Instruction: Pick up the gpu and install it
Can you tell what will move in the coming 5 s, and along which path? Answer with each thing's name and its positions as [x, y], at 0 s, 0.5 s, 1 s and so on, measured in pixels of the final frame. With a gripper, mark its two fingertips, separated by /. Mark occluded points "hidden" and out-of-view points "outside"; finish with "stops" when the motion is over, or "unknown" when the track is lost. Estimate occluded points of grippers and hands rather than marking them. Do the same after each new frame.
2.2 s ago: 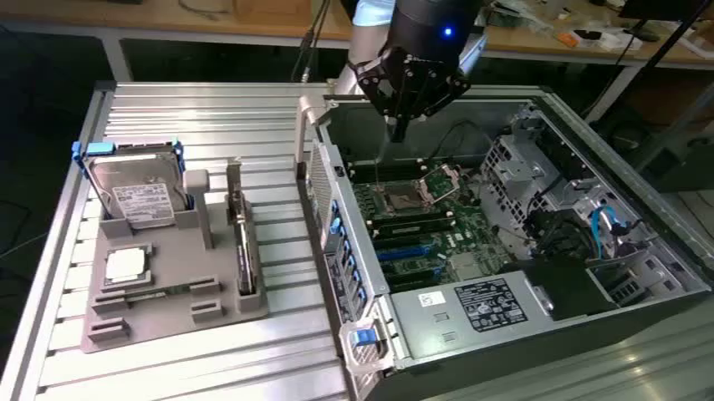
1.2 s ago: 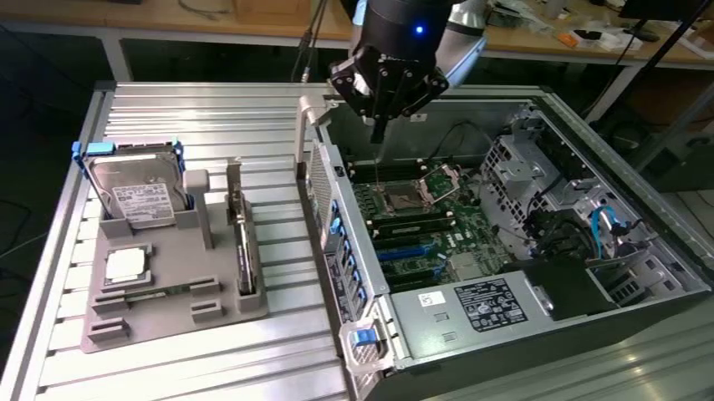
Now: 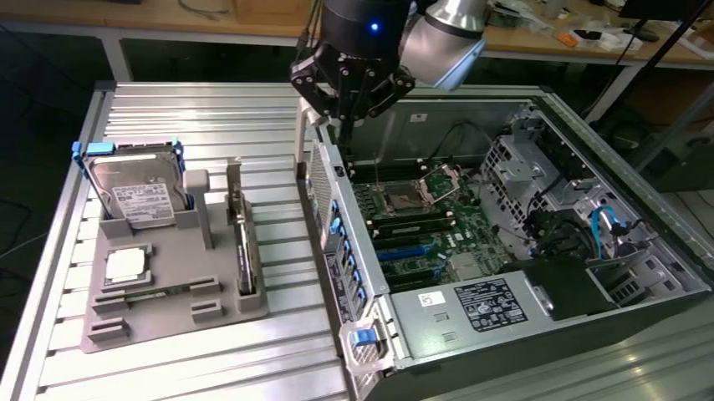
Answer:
gripper: [344, 138]/[344, 138] [333, 139]/[333, 139] [322, 139]/[321, 139] [304, 140]/[304, 140] [290, 141]/[290, 141] [277, 141]/[277, 141] [265, 142]/[264, 142] [252, 142]/[251, 142] [241, 143]/[241, 143] [233, 143]/[232, 143] [223, 143]/[223, 143]

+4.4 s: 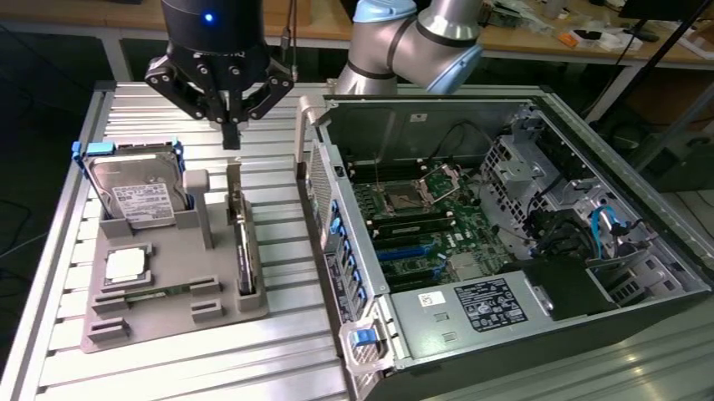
gripper: [235, 143]/[234, 143] [225, 143]/[225, 143] [221, 143]/[221, 144] [221, 143]/[221, 143] [221, 143]/[221, 143] [228, 144]/[214, 144] [237, 143]/[205, 143] [242, 142]/[198, 143] [242, 143]/[198, 145] [243, 149]/[199, 152] [244, 158]/[200, 161]

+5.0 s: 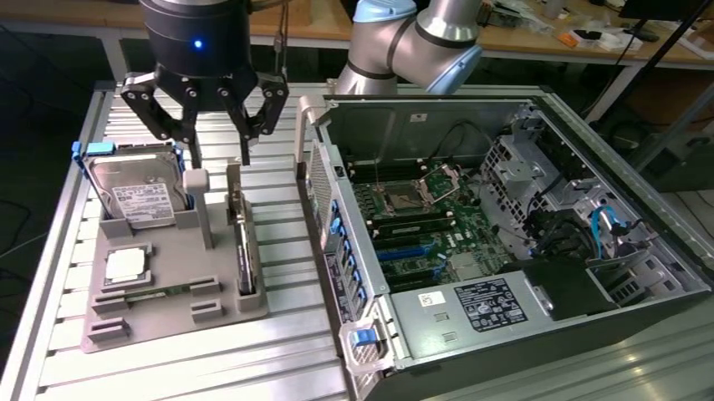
gripper: [244, 158]/[200, 161] [245, 166]/[201, 169] [245, 174]/[202, 178] [247, 181]/[204, 185] [251, 187]/[209, 191] [252, 192]/[211, 196] [253, 197]/[212, 201] [253, 203]/[214, 207] [254, 208]/[215, 212] [254, 214]/[216, 218] [254, 218]/[217, 223]

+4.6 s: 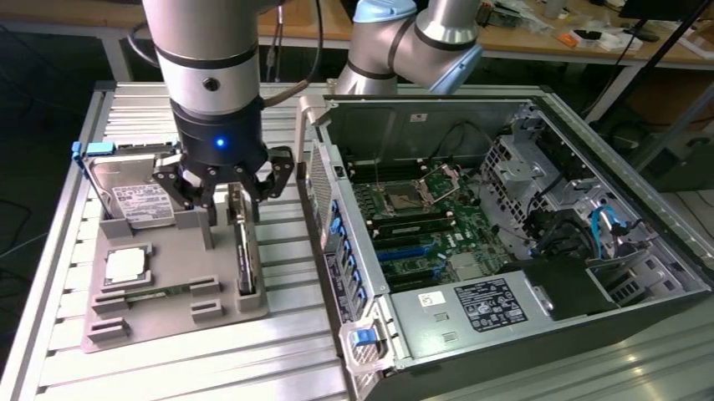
gripper: [254, 215]/[216, 219] [255, 219]/[217, 223] [255, 225]/[218, 230] [255, 229]/[219, 235] [255, 233]/[219, 239] [256, 237]/[220, 242] [258, 238]/[222, 243] stops

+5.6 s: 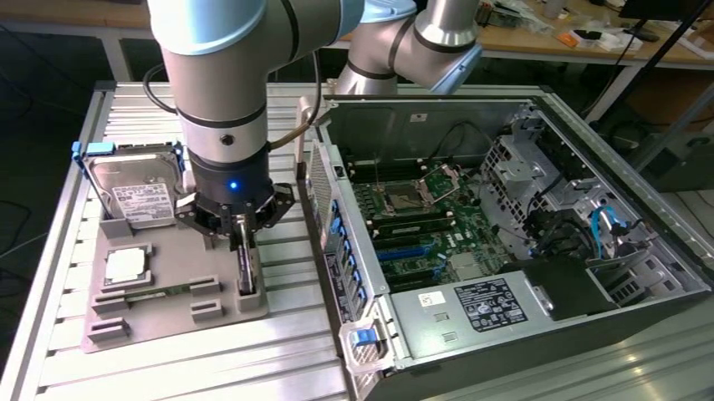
graphics card: [242, 237] [242, 237] [242, 236] [242, 232] [242, 225] [241, 218] [240, 212] [240, 206] [239, 197] [238, 189] [238, 180]
gripper: [250, 242]/[236, 245] [251, 242]/[238, 245] [251, 242]/[238, 245] [251, 237]/[237, 239] [250, 228]/[236, 230] [250, 222]/[236, 224] [250, 217]/[235, 219] [249, 209]/[234, 211] [248, 200]/[233, 202] [248, 191]/[232, 192] [247, 181]/[231, 183]

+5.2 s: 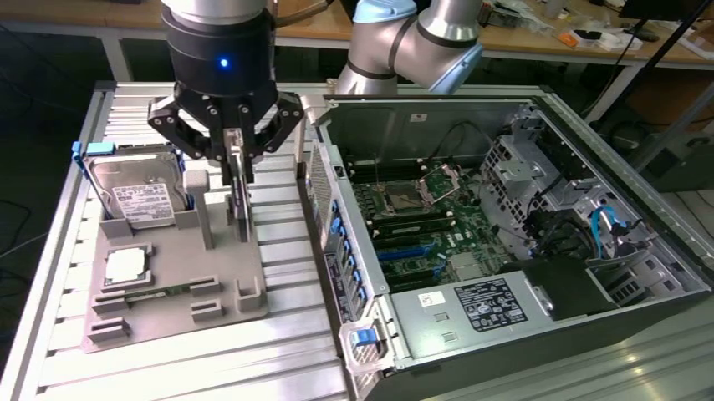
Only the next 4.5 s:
graphics card: [238, 177] [237, 166] [236, 154] [235, 141] [246, 137] [260, 137] [274, 136] [289, 135] [302, 134] [314, 132]
gripper: [247, 178]/[230, 179] [246, 165]/[229, 166] [245, 152]/[228, 153] [244, 139]/[226, 140] [244, 132]/[225, 133] [253, 132]/[234, 133] [277, 132]/[260, 133] [293, 132]/[276, 133] [308, 131]/[291, 133] [320, 128]/[304, 129]

